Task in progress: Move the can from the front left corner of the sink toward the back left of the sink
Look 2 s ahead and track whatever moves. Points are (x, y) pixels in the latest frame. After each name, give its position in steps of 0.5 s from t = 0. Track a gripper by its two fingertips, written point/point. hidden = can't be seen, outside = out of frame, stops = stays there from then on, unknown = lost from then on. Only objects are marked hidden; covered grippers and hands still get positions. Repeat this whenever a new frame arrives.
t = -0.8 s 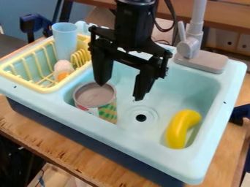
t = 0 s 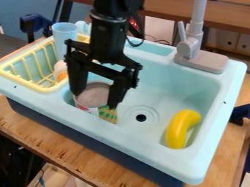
tin can with pineapple label: (96, 107) (96, 107) (96, 107) (95, 104) (105, 97)
black robot gripper: (77, 95)/(111, 109) (71, 99)/(105, 112) (68, 105)/(102, 118) (73, 103)/(105, 116) (92, 87)/(123, 100)

